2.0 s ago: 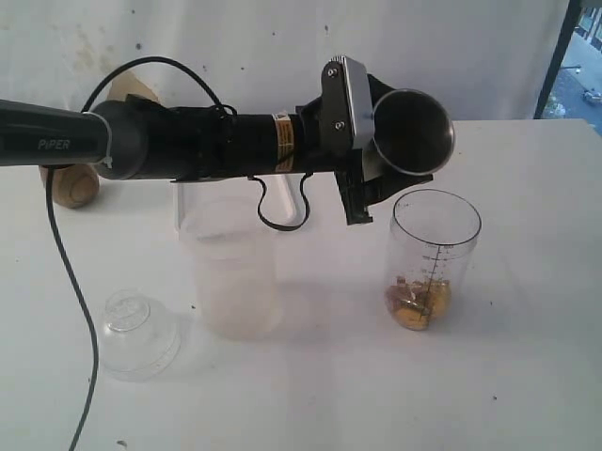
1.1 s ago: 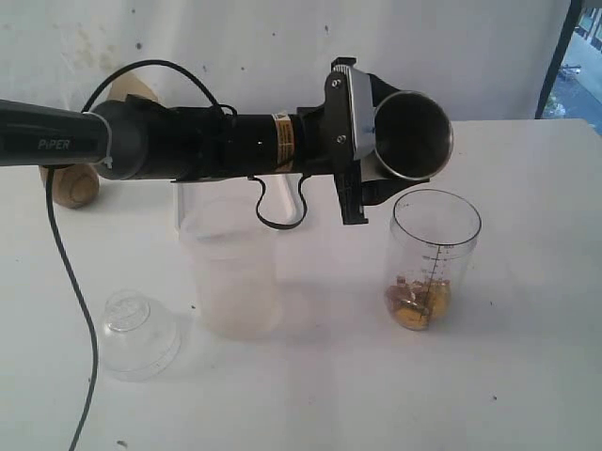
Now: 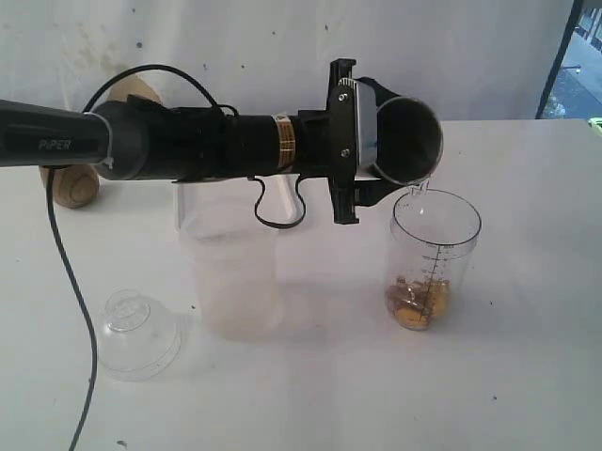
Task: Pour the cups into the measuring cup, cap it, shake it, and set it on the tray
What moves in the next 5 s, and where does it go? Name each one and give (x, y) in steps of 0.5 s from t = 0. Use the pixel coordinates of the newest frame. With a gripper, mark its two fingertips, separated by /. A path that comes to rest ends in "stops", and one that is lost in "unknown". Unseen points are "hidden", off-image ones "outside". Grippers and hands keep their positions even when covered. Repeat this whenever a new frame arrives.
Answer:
stainless steel cup: (394, 142) (397, 144) (398, 146) (399, 143) (400, 135) (402, 130) (368, 118) (310, 112) (238, 105) (144, 116) (107, 136)
robot's left gripper: (420, 104)/(421, 177) (427, 106)/(424, 179) (429, 105)/(422, 178) (431, 105)/(420, 177) (429, 96)/(424, 170) (432, 95)/(422, 168) (374, 78)/(419, 111) (348, 100)/(387, 129) (268, 80)/(305, 112) (135, 58)/(180, 85) (113, 121)/(156, 143)

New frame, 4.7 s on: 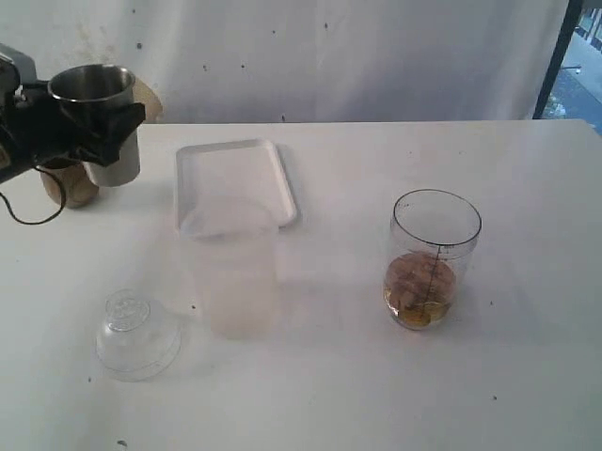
stainless steel cup: (101, 125) (112, 143) (123, 155) (132, 157) (136, 167) stops
robot's left gripper: (104, 87)/(150, 110) (112, 129)/(155, 149) (124, 119)/(165, 139) (134, 128)/(173, 146) (137, 131)/(176, 148) (137, 128)/(185, 151) (135, 105)/(184, 128) (113, 44)/(170, 70) (26, 52)/(27, 53) outside (72, 159)/(72, 159)

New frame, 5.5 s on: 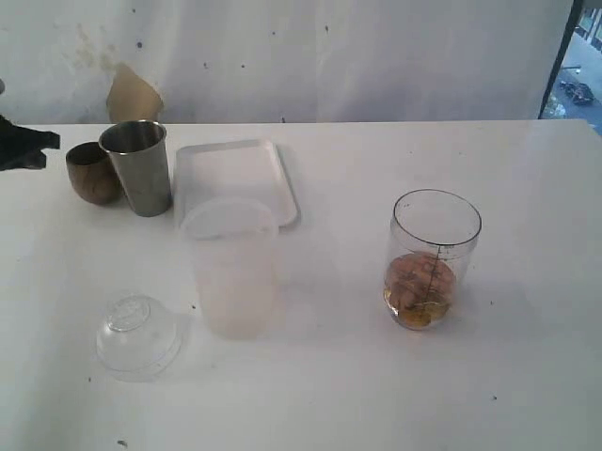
clear domed lid: (138, 335) (138, 335) (138, 335) (138, 335) (138, 335) (138, 335) (138, 335) (138, 335) (136, 338) (132, 346) (122, 317)
robot's left gripper: (55, 149)/(56, 149) outside outside outside outside outside (69, 252)/(84, 254) (87, 291)/(134, 305) (94, 287)/(141, 314) (119, 306)/(153, 328) (79, 305)/(110, 328)

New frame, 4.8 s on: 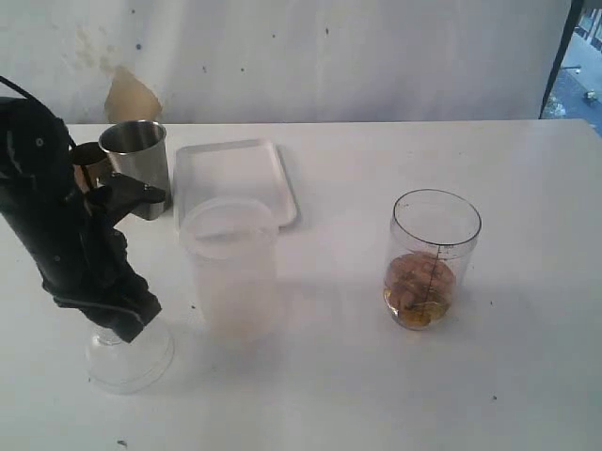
clear domed lid: (129, 350) (111, 267) (216, 185) (305, 185) (418, 183) (432, 204) (430, 319) (416, 397) (388, 416) (365, 412) (365, 412)
robot's left gripper: (104, 315)/(134, 336) (88, 234)/(122, 257) (180, 145)/(215, 171) (283, 140)/(316, 166) (398, 147)/(433, 175) (397, 151)/(431, 181) (427, 179)/(464, 219) (349, 367)/(366, 424) (376, 376)/(395, 428) (363, 359)/(391, 442) (327, 319)/(327, 320)

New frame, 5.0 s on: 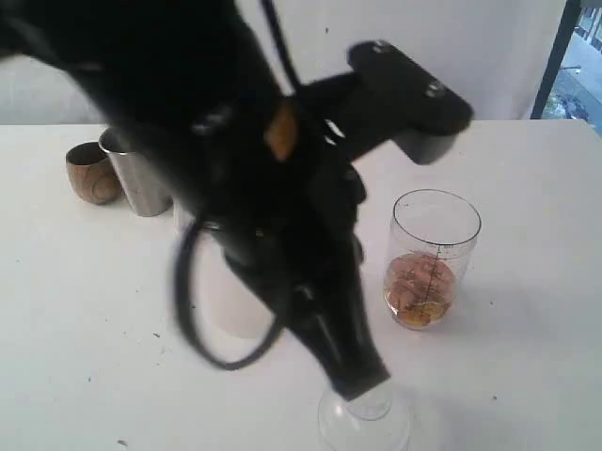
robot's left gripper: (327, 319)/(327, 320) (82, 224)/(82, 225) (11, 312)/(11, 312) outside outside outside outside outside outside outside outside
robot's right gripper: outside outside outside outside outside outside outside outside outside outside (463, 192)/(500, 174)

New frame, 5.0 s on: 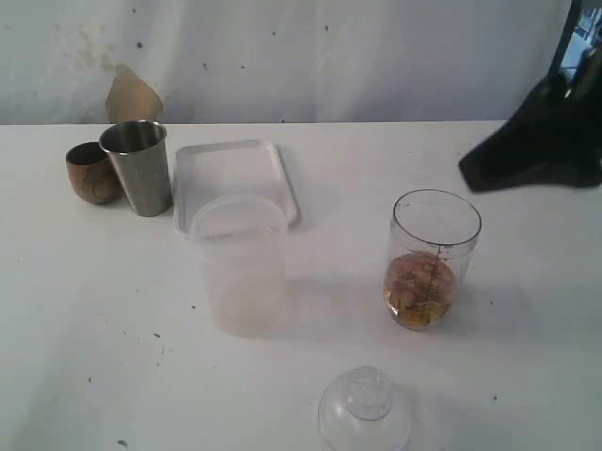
clear domed lid: (365, 412) (365, 412) (365, 412) (366, 413) (382, 340) (417, 208) (432, 194) (441, 212) (446, 214) (444, 211) (440, 209)
robot's right gripper: (463, 192)/(500, 174) (356, 378)/(393, 330) (353, 403)/(390, 359) (357, 411)/(389, 376) (365, 338)/(400, 304) (406, 175)/(450, 145) (445, 175)/(488, 154) (442, 200)/(481, 182) (444, 200)/(483, 182) (437, 186)/(476, 168) (434, 196)/(472, 179)

